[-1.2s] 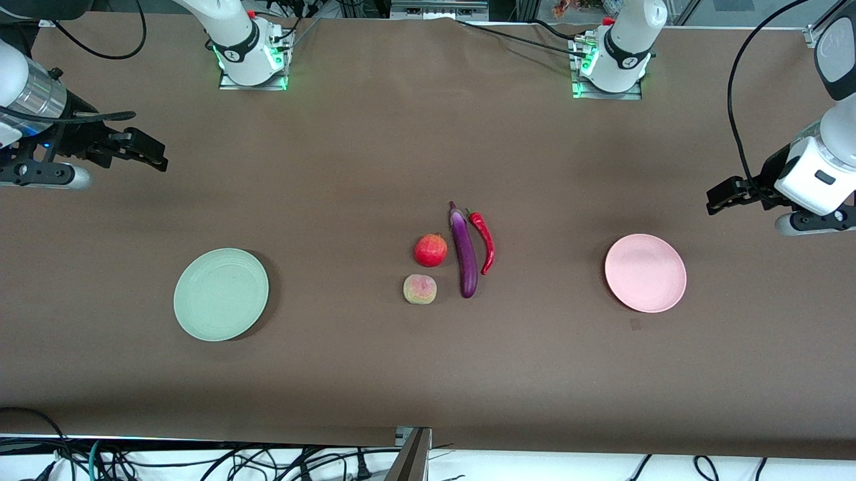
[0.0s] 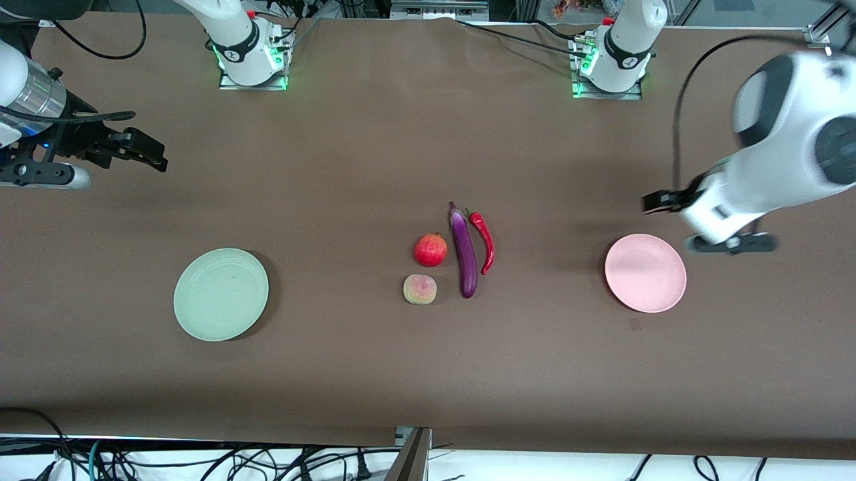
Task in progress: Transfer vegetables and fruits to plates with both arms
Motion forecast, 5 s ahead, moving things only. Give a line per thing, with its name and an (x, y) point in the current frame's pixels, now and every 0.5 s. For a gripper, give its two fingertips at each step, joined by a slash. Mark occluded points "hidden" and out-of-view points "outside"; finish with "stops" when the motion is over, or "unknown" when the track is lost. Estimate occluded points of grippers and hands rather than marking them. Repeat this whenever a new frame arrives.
red chili pepper: (484, 242) (484, 242) (484, 242) (508, 246) (563, 257) (618, 267) (645, 271) (641, 266) stops
red pomegranate: (431, 250) (431, 250) (431, 250) (431, 250) (431, 250) (431, 250) (429, 251) (426, 252) (416, 254) (295, 258) (228, 278)
robot's left gripper: (649, 209)/(696, 208) (523, 266)/(557, 256) (480, 249)/(512, 240) (482, 239)/(492, 237) (537, 242)/(542, 240) (648, 260)/(654, 259) (634, 280)/(641, 280) (648, 284)/(683, 281) (620, 260)/(659, 258) (530, 246)/(566, 242) (452, 245)/(479, 240)
robot's right gripper: (111, 165)/(162, 168) (111, 165)/(162, 168) (117, 167)/(168, 170) (139, 175)/(189, 176) (278, 235)/(321, 242) (381, 255)/(414, 271) (410, 252)/(438, 270) (417, 249)/(444, 268) (403, 254)/(426, 270) (272, 264)/(302, 274) (204, 291)/(235, 295)

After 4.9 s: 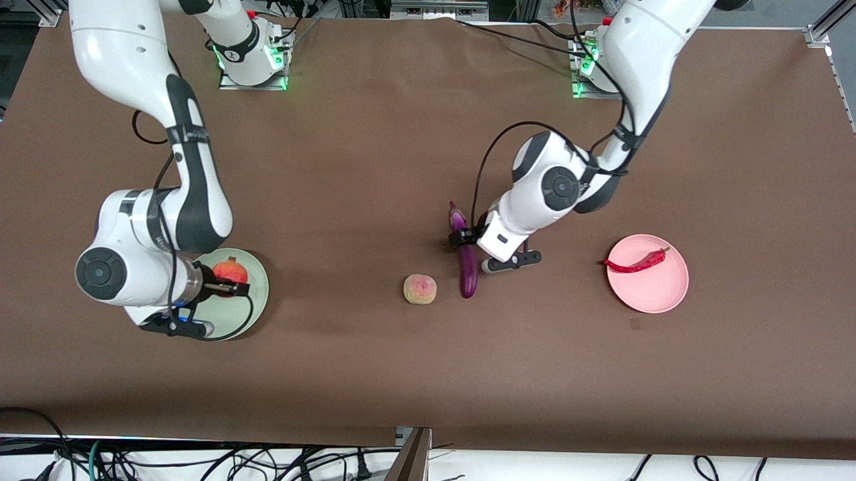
red pomegranate: (230, 274) (221, 296) (210, 315) (208, 318) (211, 314) (215, 310) (215, 309) (212, 312) (208, 313) (198, 315) (199, 314)
purple eggplant: (464, 251) (464, 251) (504, 253) (585, 257) (657, 262) (643, 258) (631, 261) stops
pale pink peach: (420, 289) (420, 289) (420, 289) (420, 289) (420, 289) (423, 290) (409, 292) (318, 298) (237, 299) (245, 296) (242, 293)
robot's left gripper: (455, 245)/(486, 240) (453, 252)/(475, 247) (481, 256)/(493, 252) (601, 262)/(614, 259) (650, 262)/(662, 259) (638, 261)/(658, 255) (667, 283)/(704, 272) (739, 266)/(784, 252) (708, 184)/(760, 182) (688, 158)/(739, 159) (705, 163)/(758, 166)
robot's right gripper: (212, 284)/(243, 289) (194, 303)/(229, 306) (240, 300)/(276, 311) (346, 290)/(375, 310) (408, 284)/(434, 304) (410, 285)/(436, 304) (405, 286)/(429, 302) (290, 300)/(321, 310) (216, 298)/(247, 302) (207, 296)/(243, 301) (155, 245)/(200, 250)

